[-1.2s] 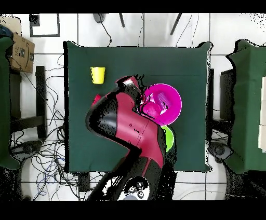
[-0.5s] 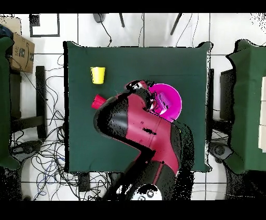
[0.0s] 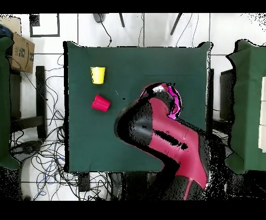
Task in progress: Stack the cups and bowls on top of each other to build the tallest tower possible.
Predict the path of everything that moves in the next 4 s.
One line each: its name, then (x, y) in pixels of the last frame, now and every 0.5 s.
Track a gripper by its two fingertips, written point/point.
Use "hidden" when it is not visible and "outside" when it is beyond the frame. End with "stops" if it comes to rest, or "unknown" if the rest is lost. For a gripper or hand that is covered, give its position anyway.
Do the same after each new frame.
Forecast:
gripper: (170, 84)/(175, 94) (158, 104)/(160, 114) (135, 118)/(135, 129) (145, 119)/(145, 129) (169, 119)/(171, 127) (181, 128)/(185, 136) (207, 148)/(209, 156) (197, 154)/(198, 163) (171, 157)/(174, 165)

